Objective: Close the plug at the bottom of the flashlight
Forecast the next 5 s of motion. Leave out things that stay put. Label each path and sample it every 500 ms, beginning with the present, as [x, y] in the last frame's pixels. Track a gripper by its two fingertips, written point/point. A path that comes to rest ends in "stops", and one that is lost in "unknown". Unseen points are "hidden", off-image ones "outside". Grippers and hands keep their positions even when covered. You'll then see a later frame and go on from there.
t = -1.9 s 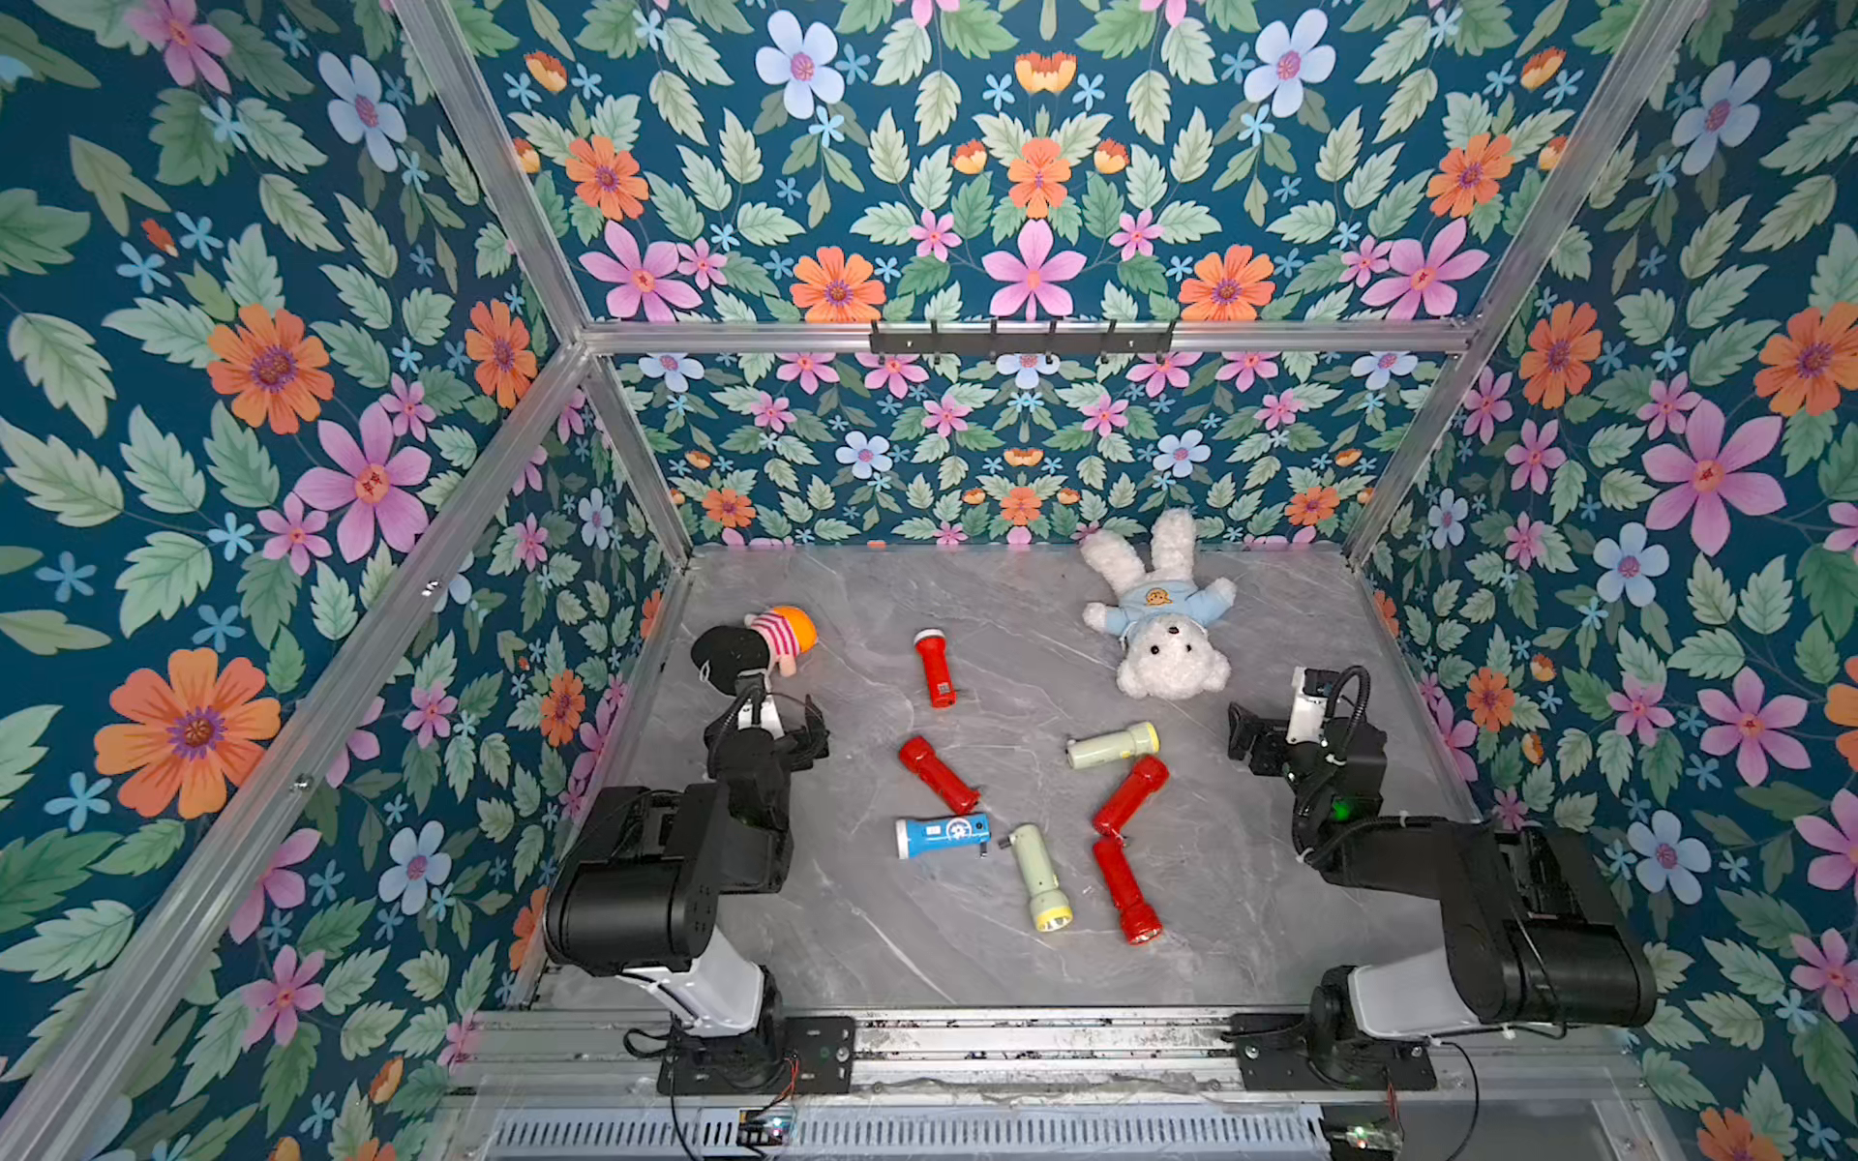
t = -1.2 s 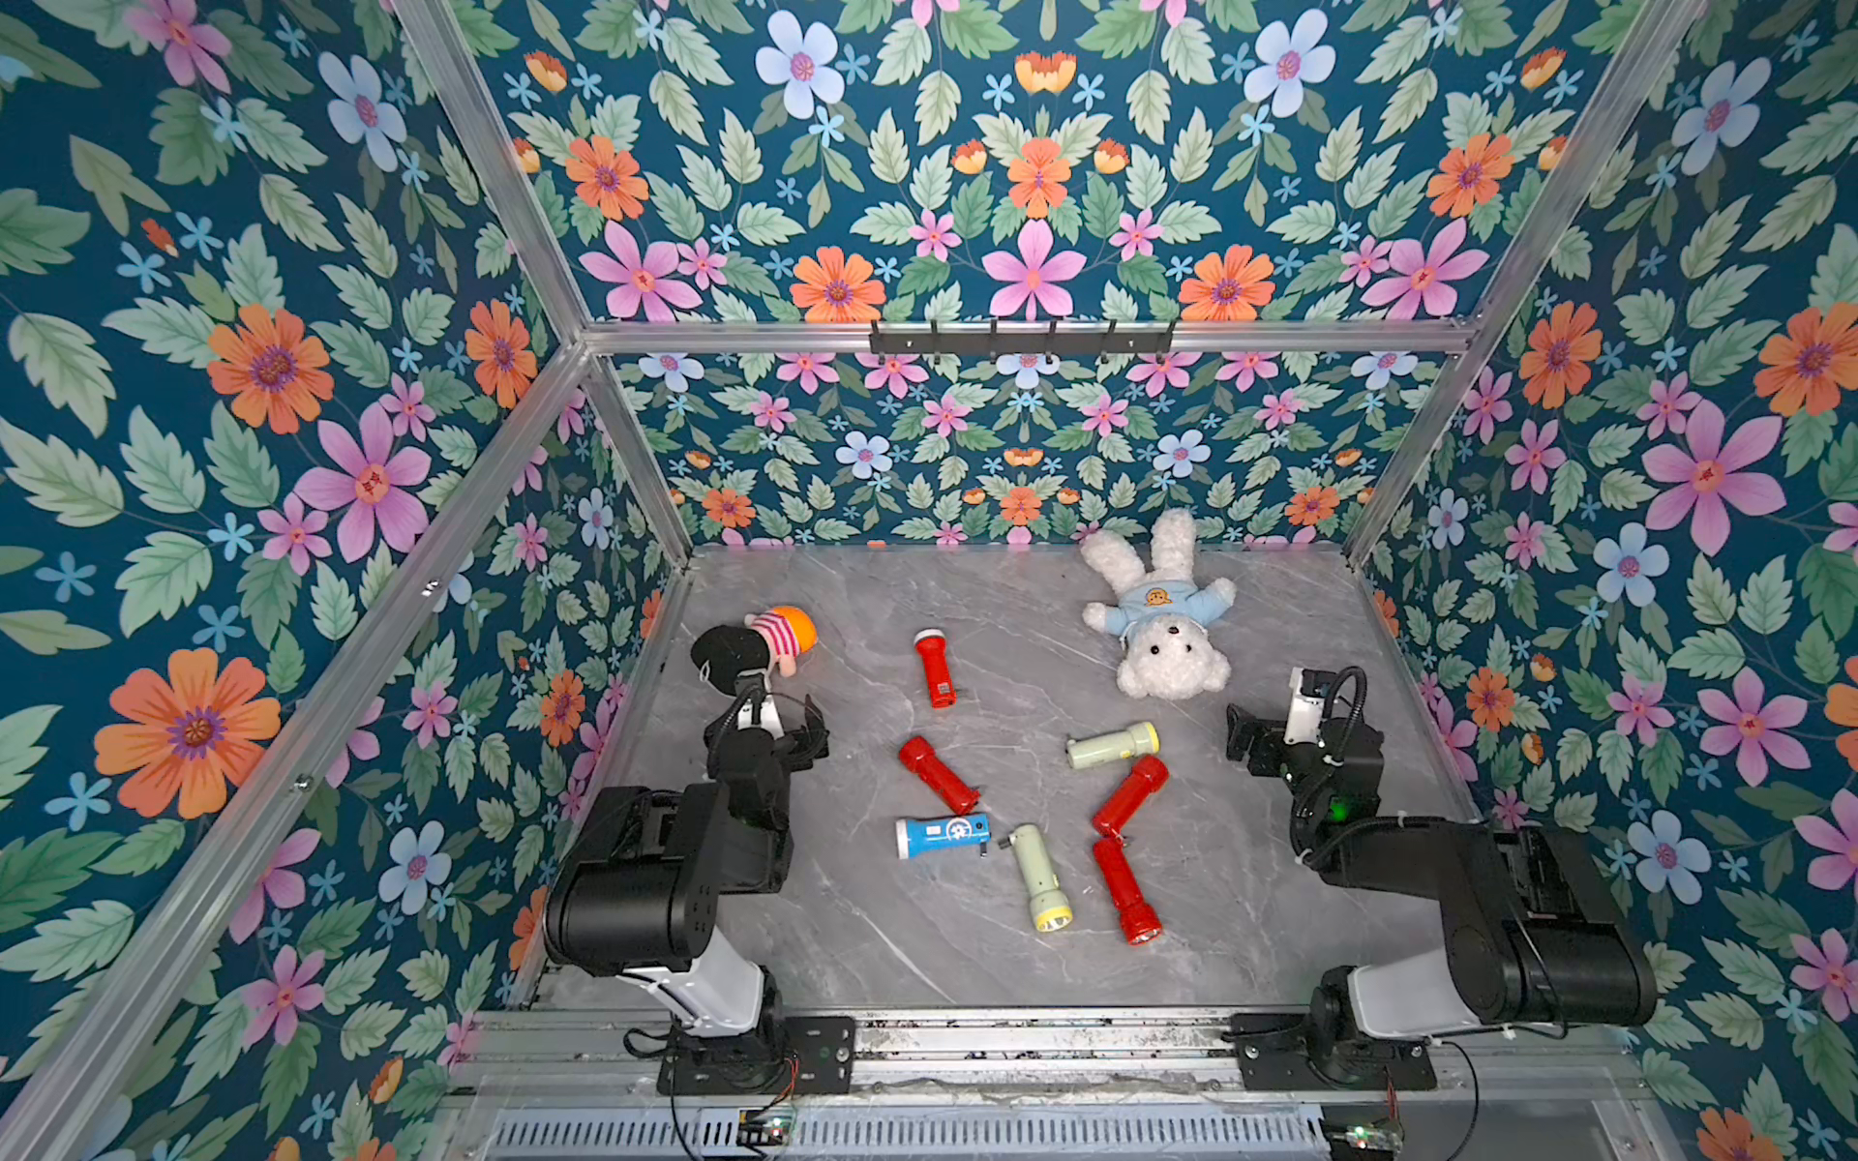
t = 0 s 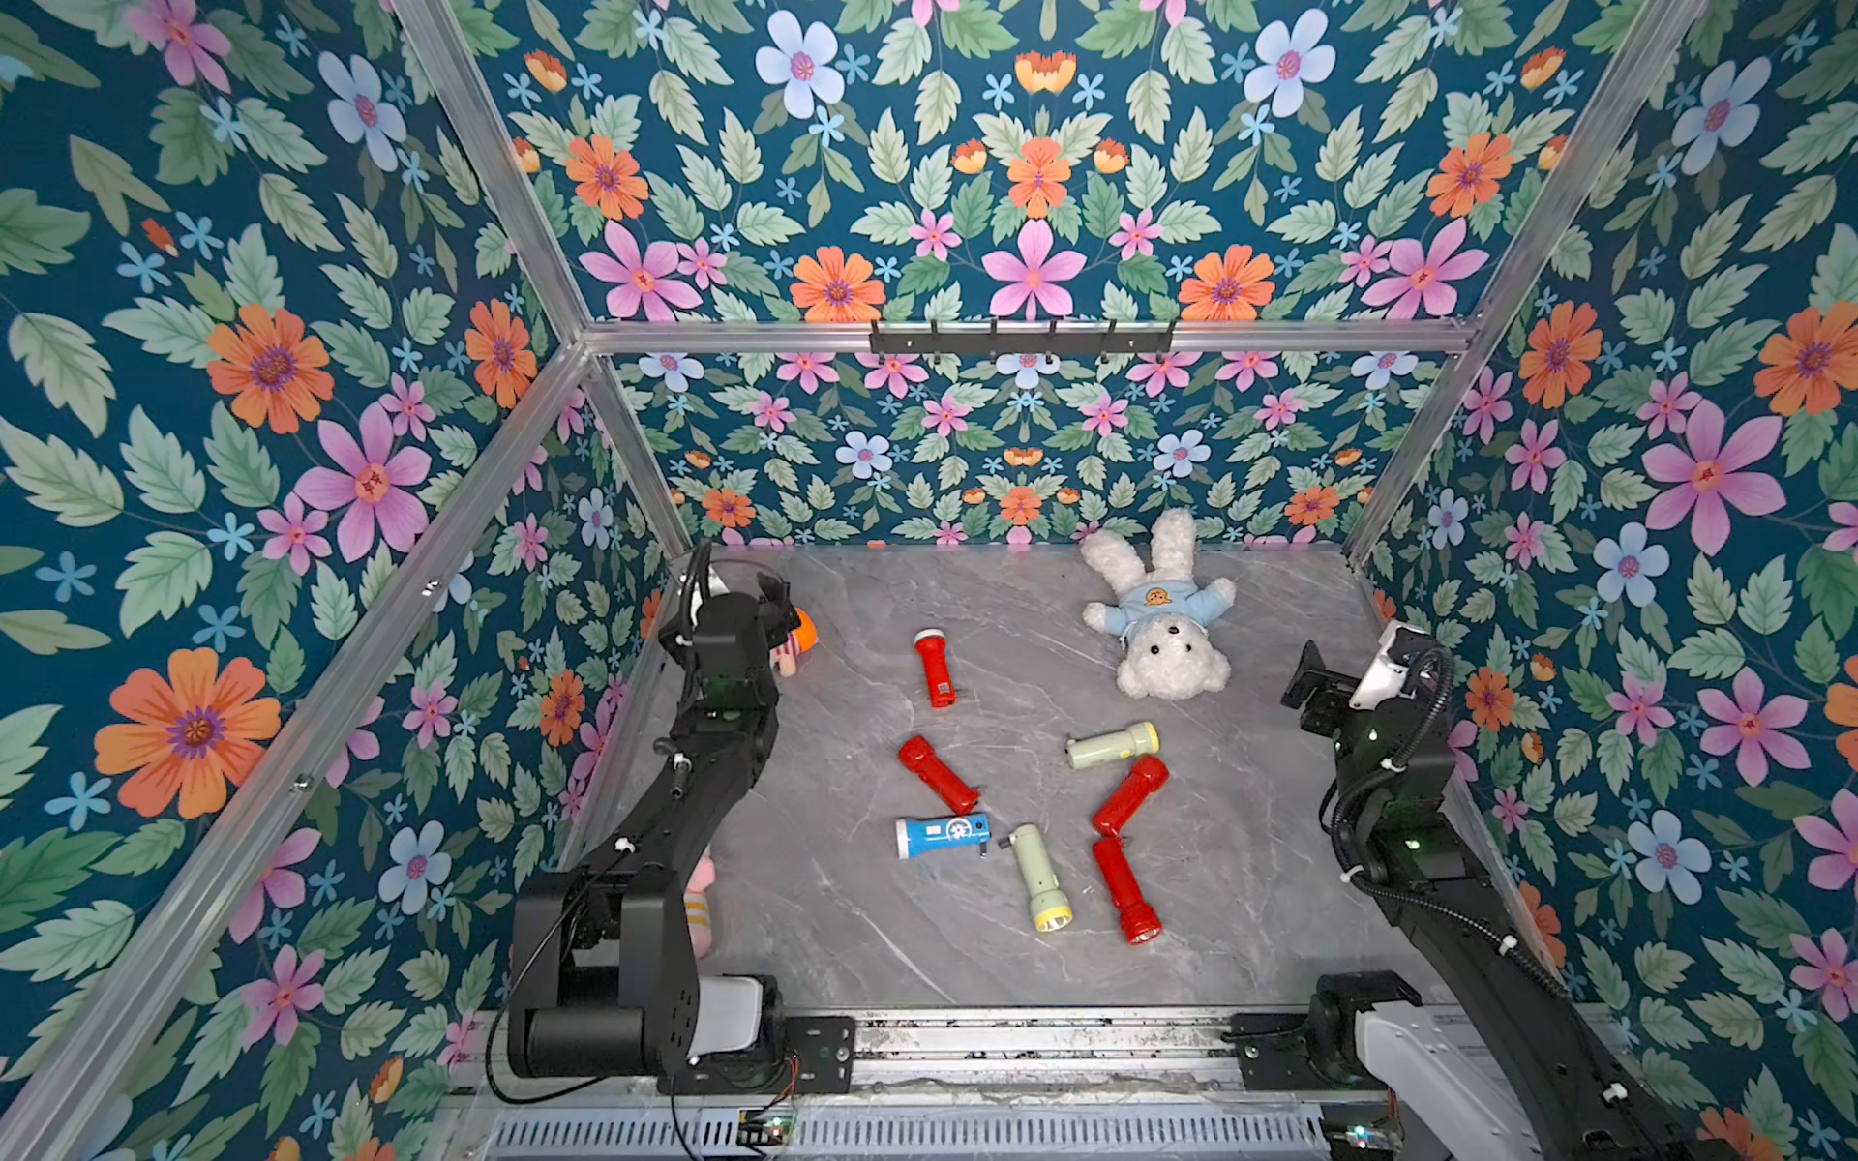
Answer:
red flashlight with white rim: [935, 668] [935, 668] [935, 668] [935, 668] [935, 668] [935, 668] [937, 665] [968, 603] [970, 545] [976, 537] [982, 534]
robot's left gripper: [689, 612]/[759, 580] [704, 596]/[771, 563] [759, 595]/[816, 576] [861, 617]/[913, 610] [910, 649]/[957, 644] [918, 673]/[954, 668] [930, 673]/[950, 669] [965, 612]/[983, 604] [980, 550]/[987, 539] [986, 537]/[985, 526] [992, 533]/[991, 522]
robot's right gripper: [1308, 647]/[1391, 669] [1239, 630]/[1318, 641] [1220, 629]/[1232, 631] [1196, 649]/[1201, 649] [1190, 665]/[1199, 666] [1187, 666]/[1198, 667] [1187, 669]/[1198, 670] [1138, 659]/[1166, 658] [1089, 631]/[1116, 633] [1035, 605]/[1056, 608] [1006, 588]/[1021, 589]

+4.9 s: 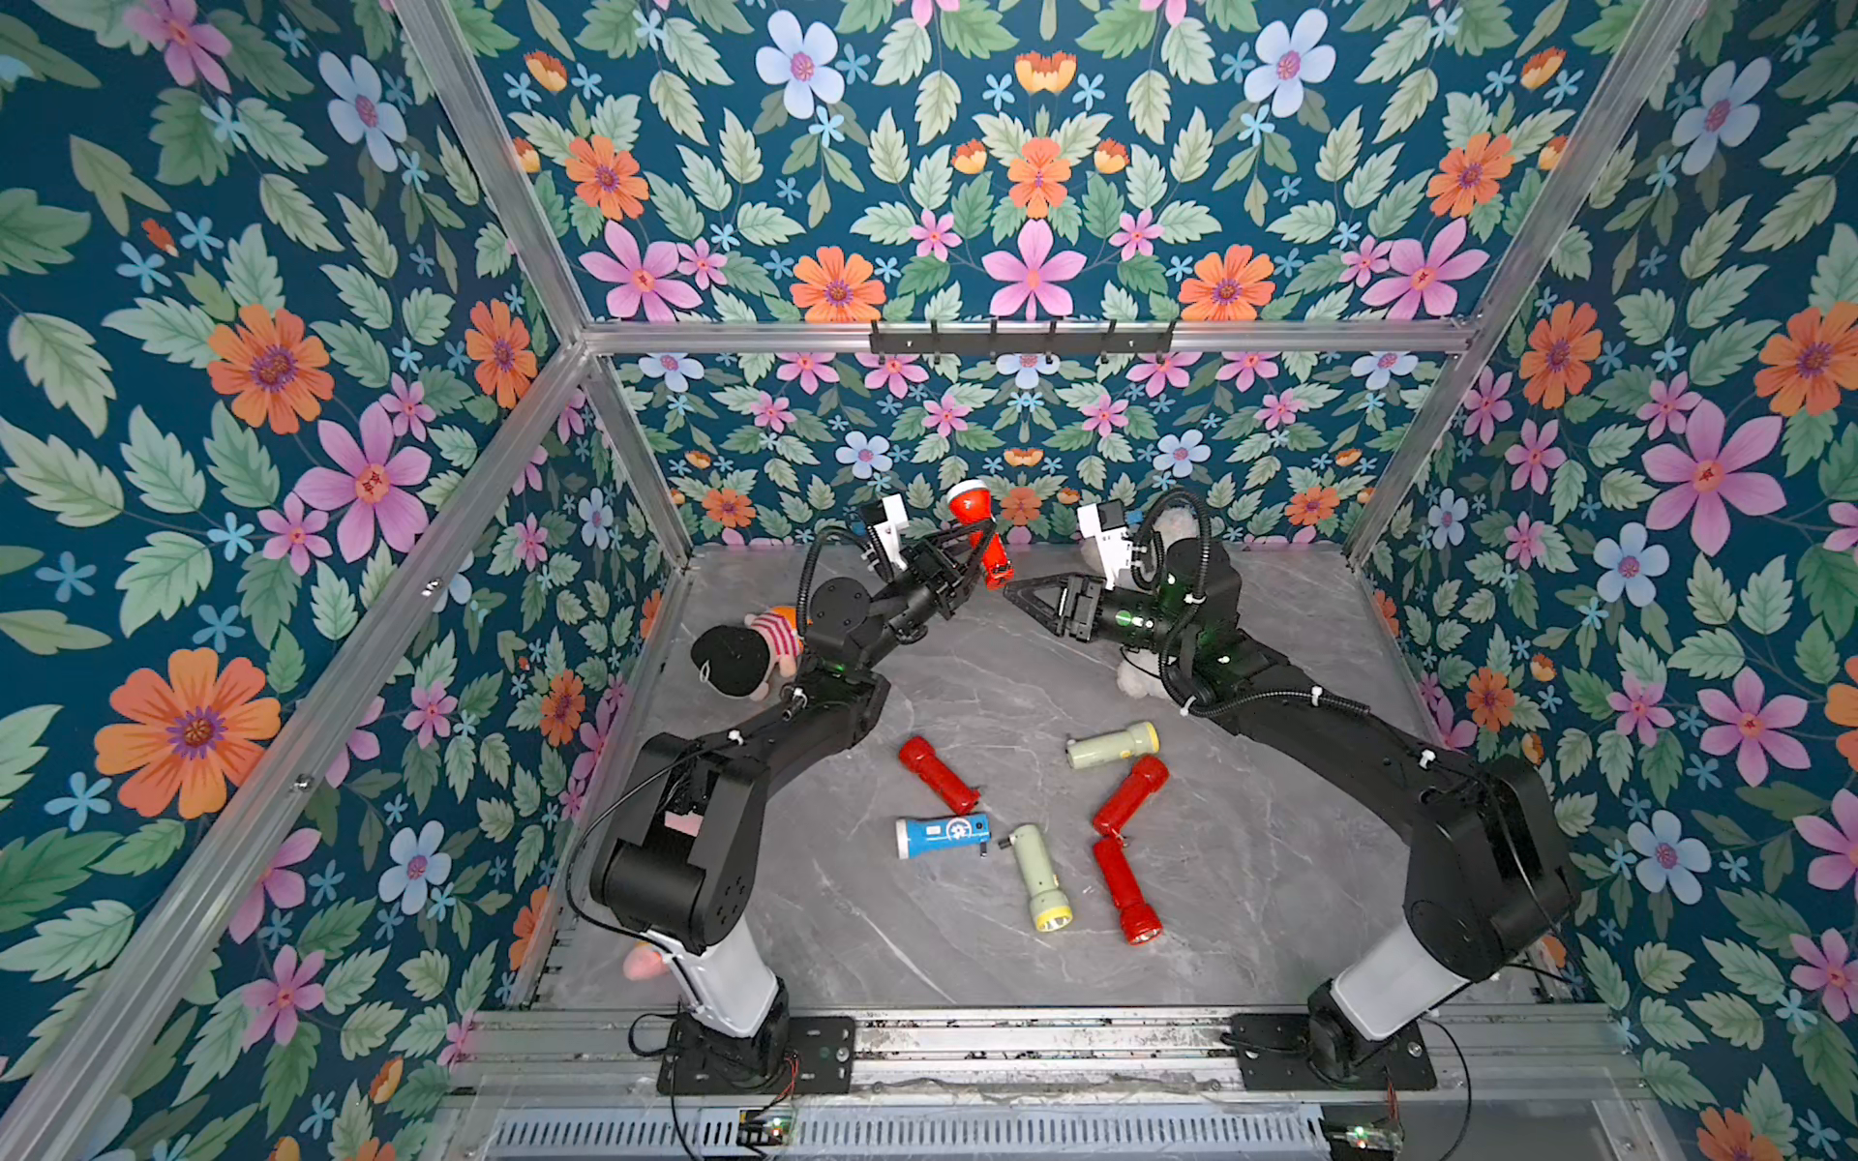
robot's right gripper: [1009, 587]/[1024, 587] [1003, 589]/[1017, 588] [1004, 588]/[1017, 587] [1003, 584]/[1014, 582] [1003, 584]/[1011, 581] [1000, 585]/[1003, 585] [1005, 591]/[1012, 591] [1006, 633]/[1037, 615] [1004, 593]/[1045, 569] [984, 574]/[1025, 548] [982, 576]/[1019, 554]

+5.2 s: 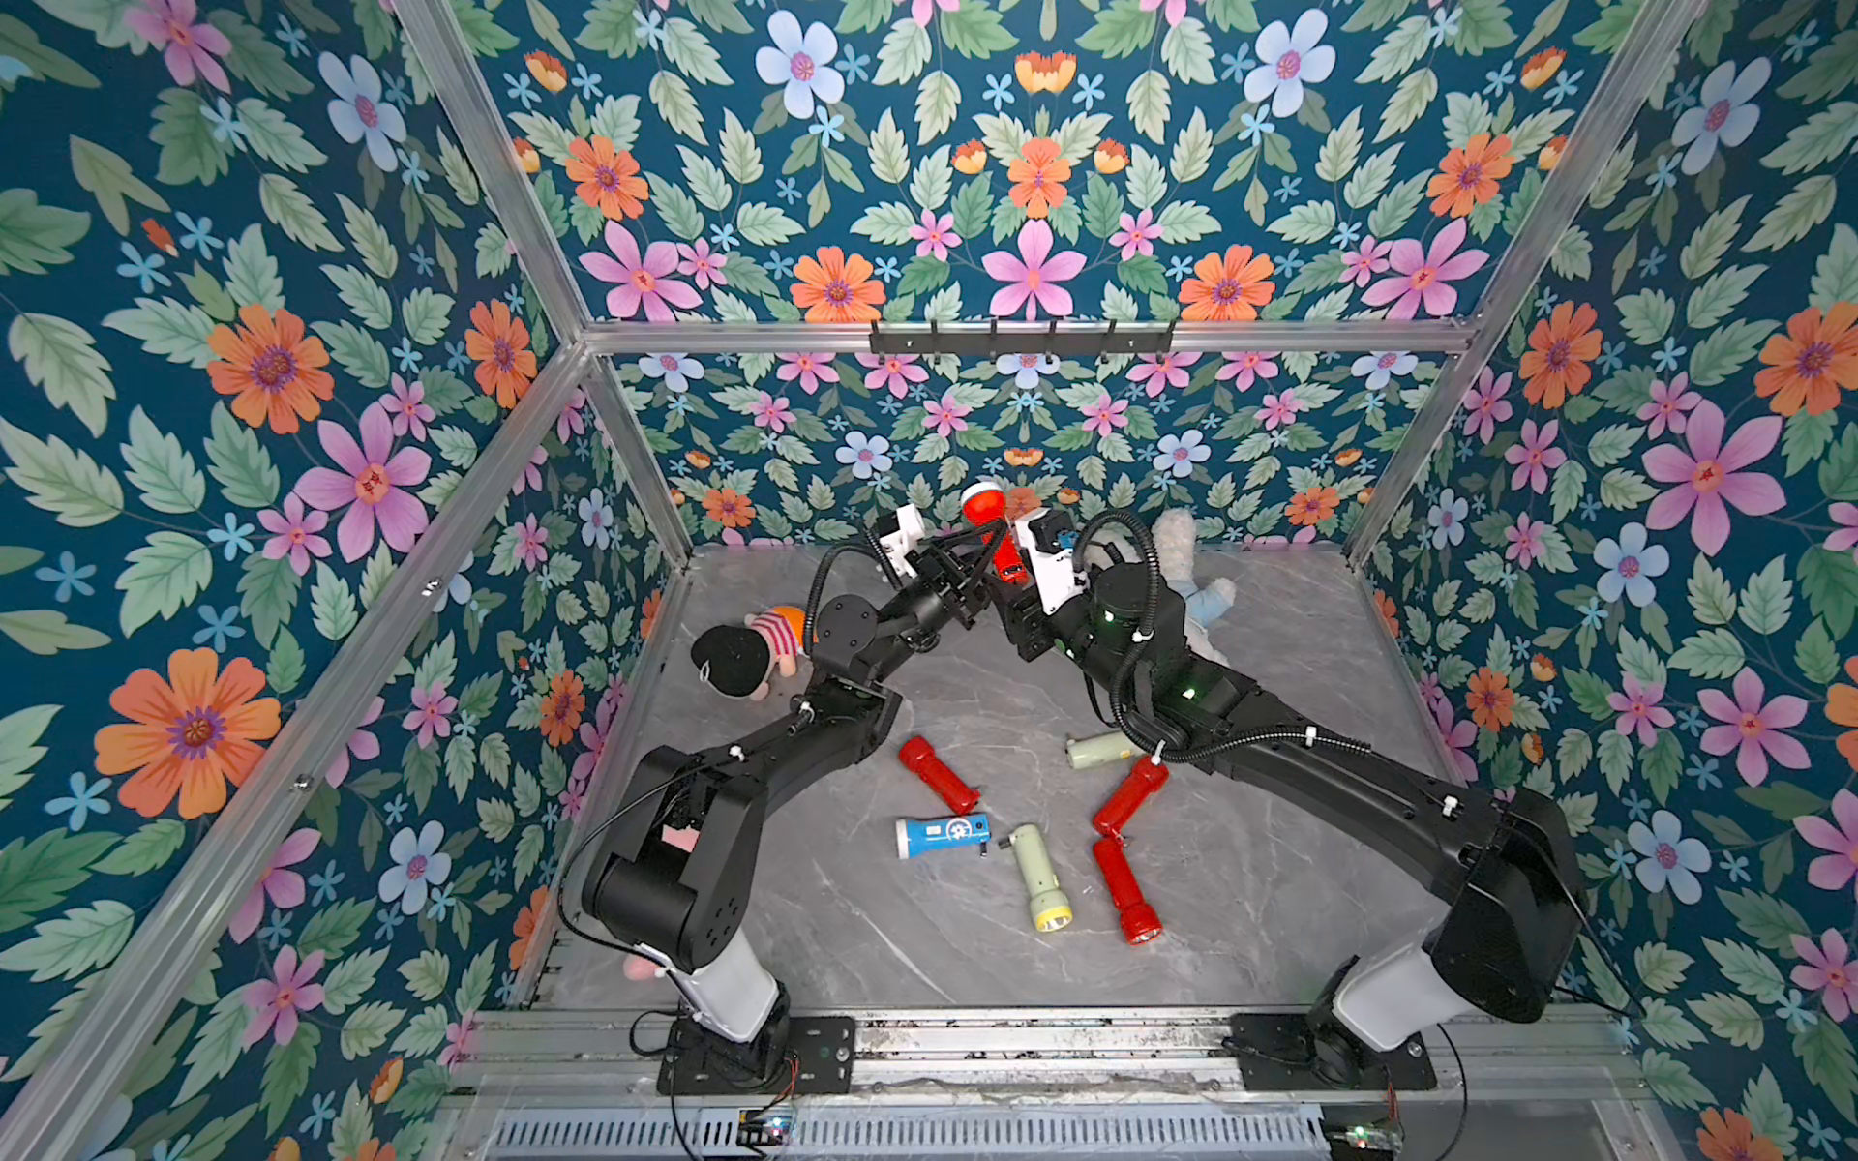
red flashlight with white rim: [996, 531] [990, 534] [1004, 537] [1031, 566] [1042, 612] [1040, 637] [1045, 647] [1048, 650] [981, 639] [922, 674] [874, 706]
robot's left gripper: [1008, 536]/[1001, 523] [1006, 541]/[1000, 527] [1014, 559]/[1003, 536] [967, 580]/[957, 551] [927, 544]/[972, 540] [968, 625]/[1015, 644] [1014, 651]/[1061, 685] [1028, 669]/[1048, 686] [982, 660]/[1005, 671] [895, 660]/[919, 661] [860, 710]/[882, 709]
robot's right gripper: [988, 574]/[1022, 554] [1002, 564]/[1019, 554] [1015, 566]/[1034, 556] [1044, 580]/[1059, 573] [1055, 617]/[1067, 616] [1051, 643]/[1060, 643] [1043, 660]/[1051, 661] [1034, 666]/[1042, 666] [1044, 621]/[1057, 627] [1092, 605]/[1111, 613] [1102, 617]/[1123, 625]

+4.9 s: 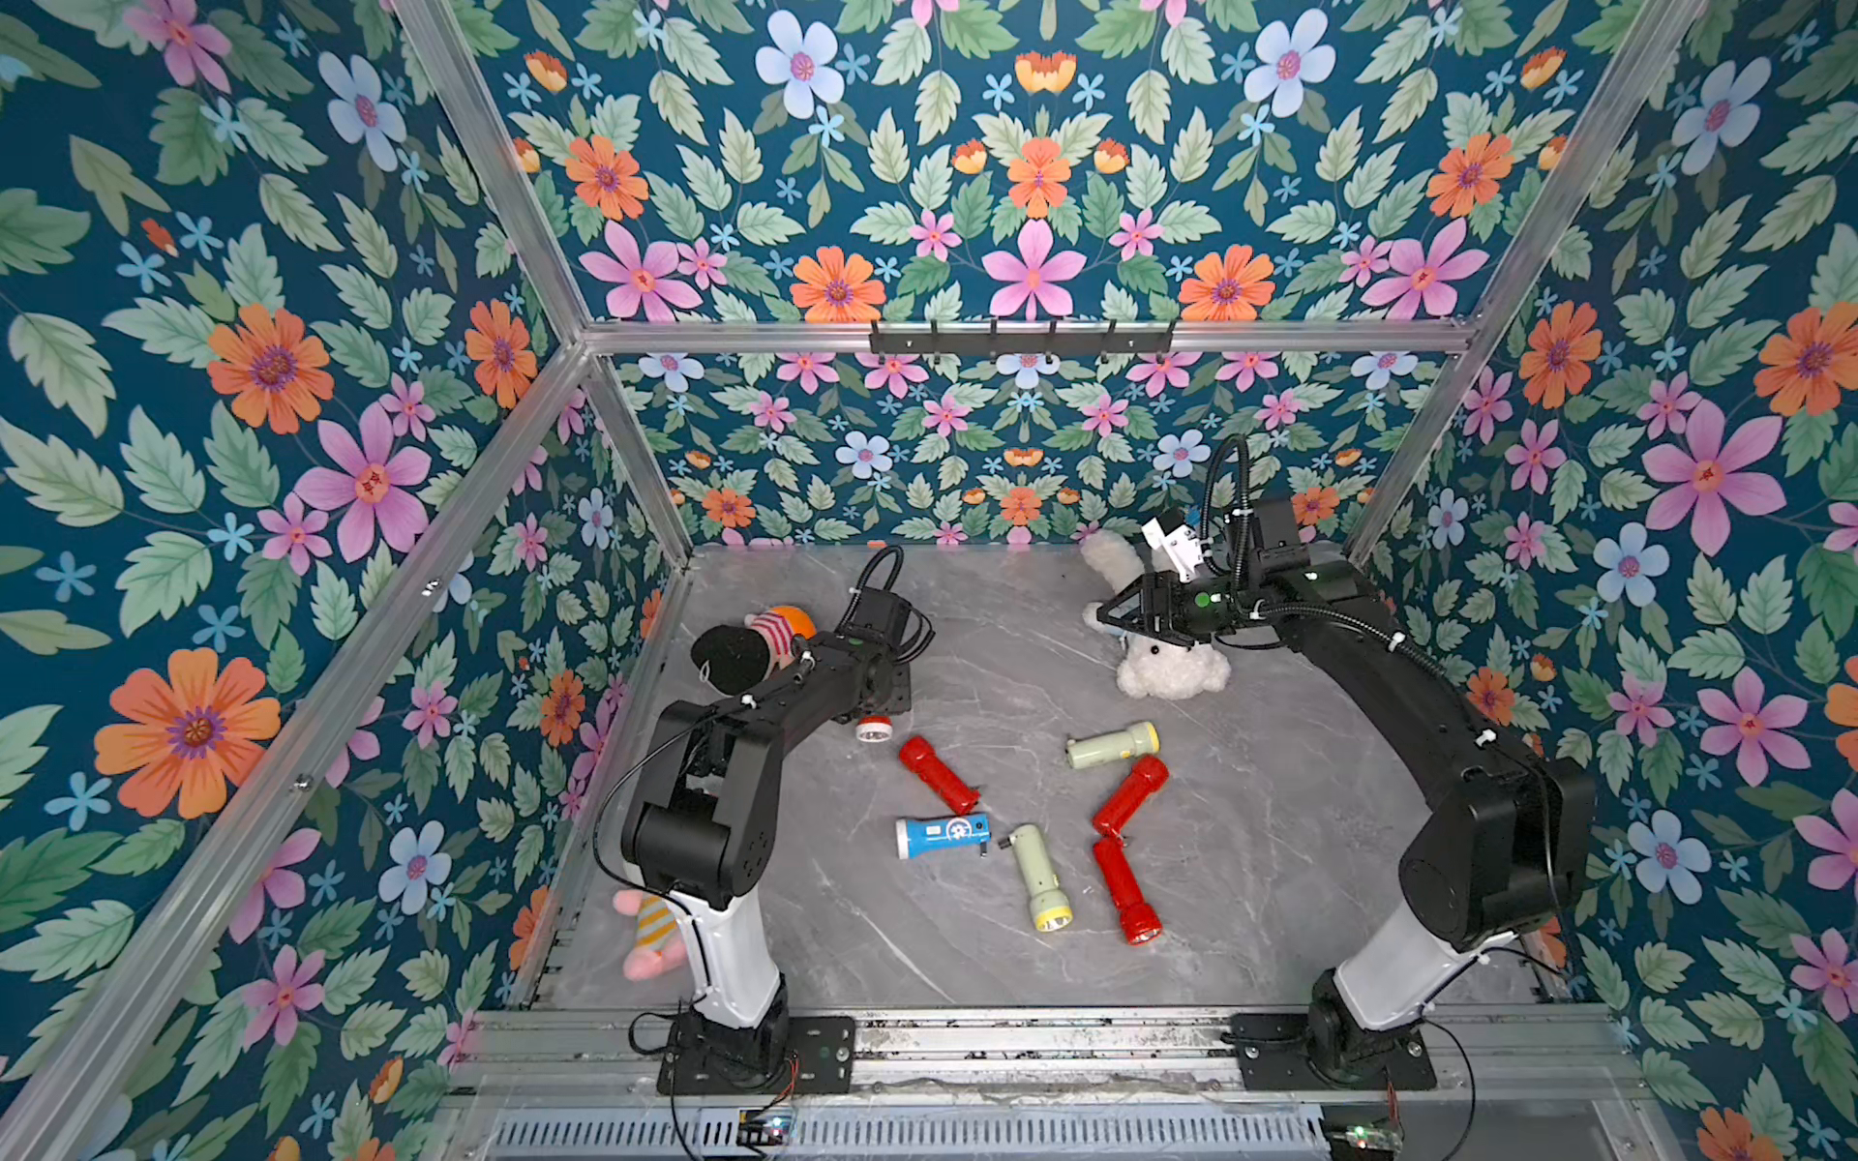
all-red flashlight: [938, 775] [938, 775] [938, 775] [938, 775] [938, 775] [938, 775] [943, 751] [957, 691] [970, 631] [979, 583] [981, 551]
robot's left gripper: [866, 699]/[889, 697] [860, 726]/[882, 723] [858, 728]/[895, 722] [846, 690]/[894, 681] [894, 735]/[944, 730] [919, 786]/[971, 781] [932, 787]/[975, 781] [969, 717]/[992, 713] [981, 641]/[1000, 633] [990, 577]/[995, 568] [992, 554]/[985, 545]
robot's right gripper: [1100, 613]/[1121, 621] [1104, 611]/[1125, 618] [1103, 612]/[1125, 619] [1076, 641]/[1104, 640] [1068, 694]/[1096, 686] [1071, 696]/[1099, 689] [1075, 693]/[1104, 684] [1098, 685]/[1123, 677] [1072, 696]/[1099, 678] [1053, 652]/[1073, 647] [1029, 616]/[1041, 617]

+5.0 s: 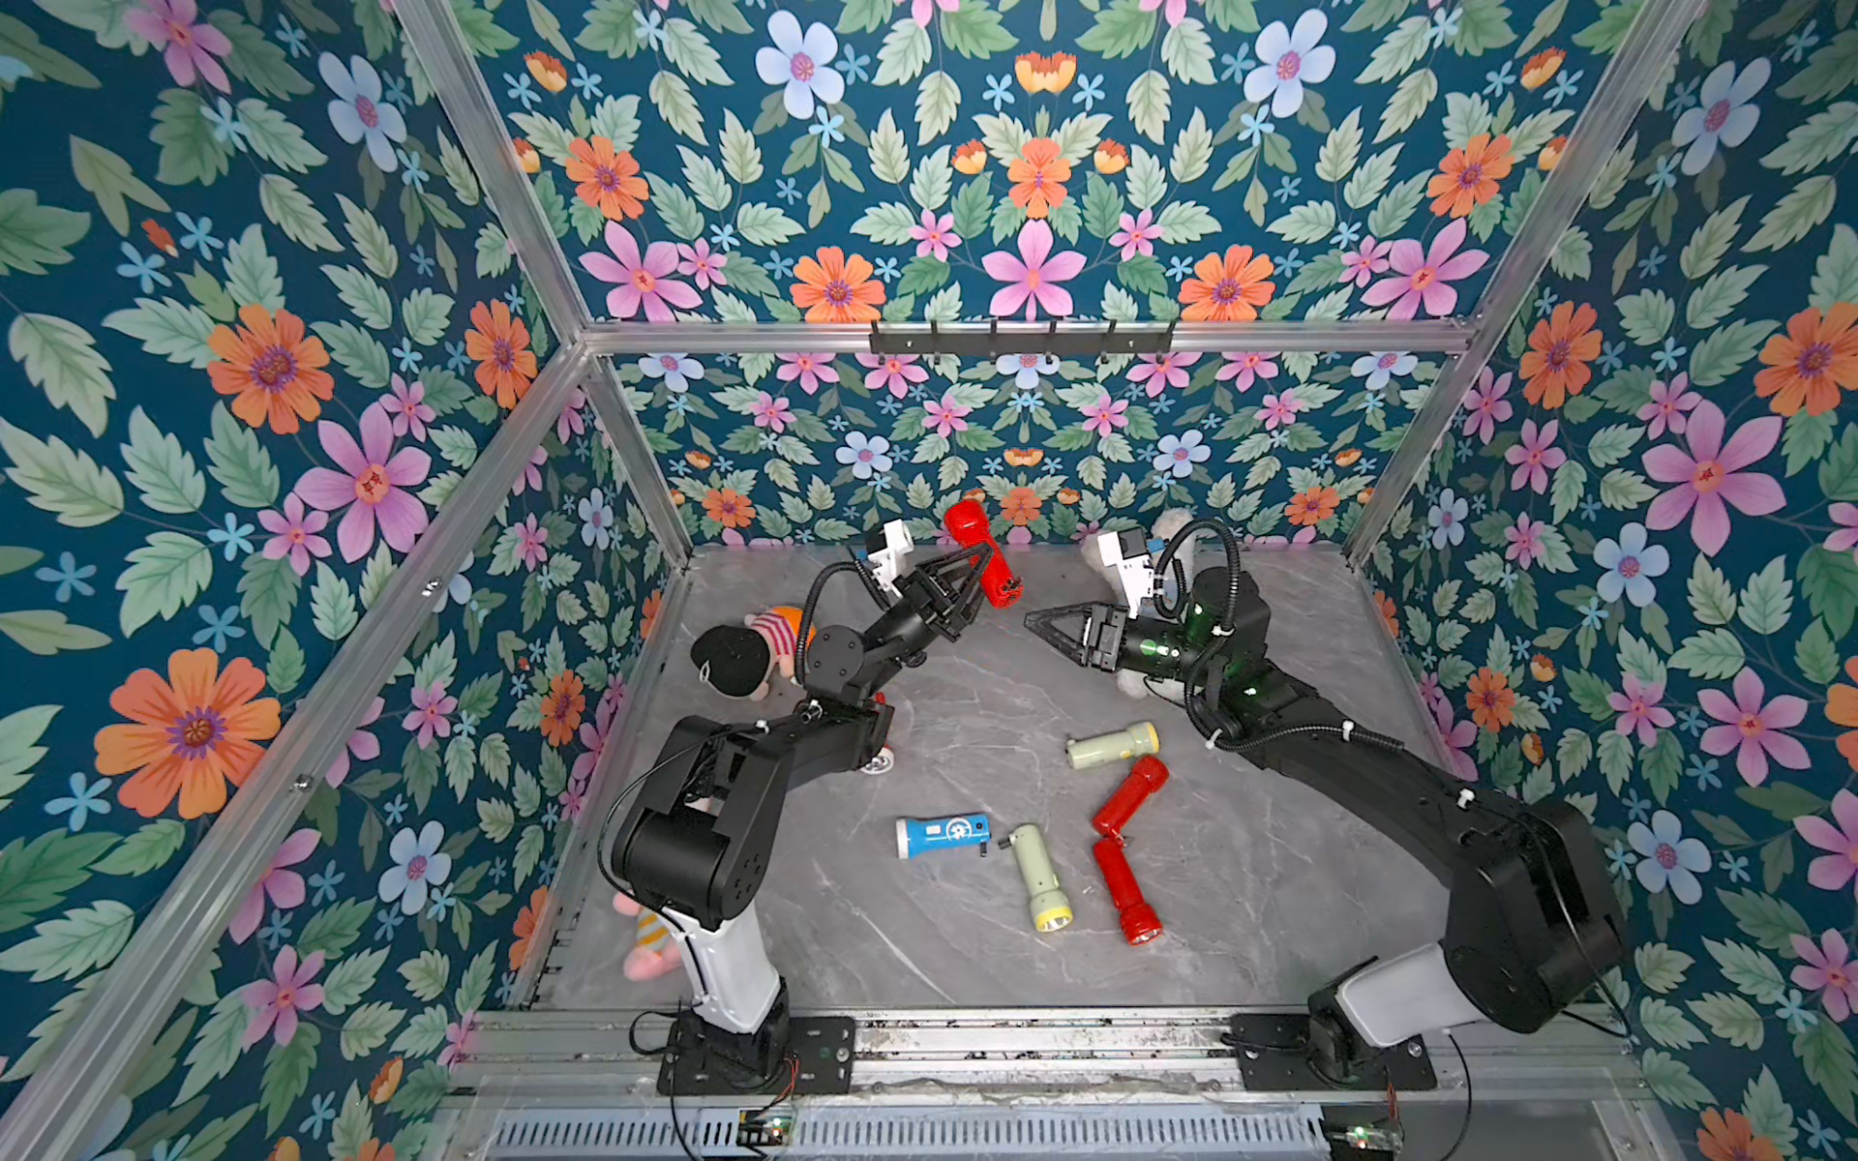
robot's right gripper: [1029, 617]/[1041, 617] [1020, 581]/[1024, 586] [1012, 602]/[1015, 606] stops

